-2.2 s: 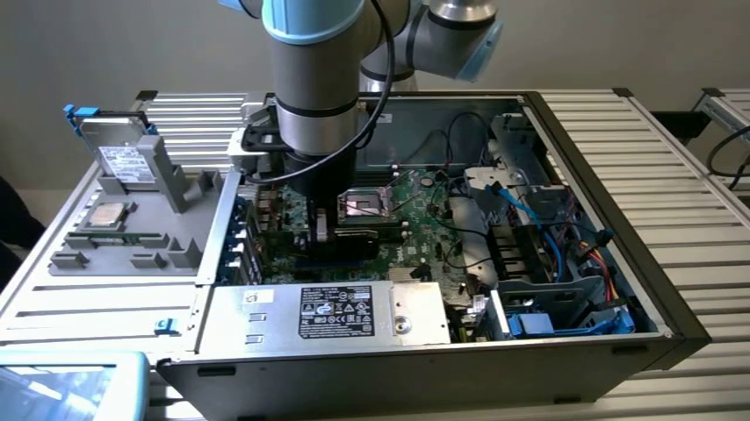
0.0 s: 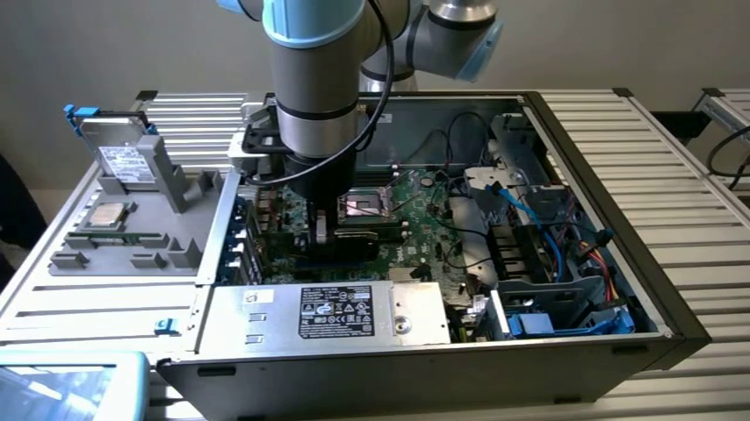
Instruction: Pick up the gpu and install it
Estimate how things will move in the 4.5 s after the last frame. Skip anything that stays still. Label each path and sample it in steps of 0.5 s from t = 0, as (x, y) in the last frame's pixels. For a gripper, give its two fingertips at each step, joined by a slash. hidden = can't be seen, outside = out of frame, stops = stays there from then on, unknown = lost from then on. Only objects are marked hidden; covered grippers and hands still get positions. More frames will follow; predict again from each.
gripper: (326, 246)/(325, 257) (326, 247)/(325, 258) (325, 247)/(325, 258) (324, 248)/(324, 259) (324, 248)/(324, 259) (324, 248)/(324, 259) (324, 247)/(324, 260) (325, 242)/(324, 261) (324, 231)/(323, 250) (322, 219)/(322, 239)

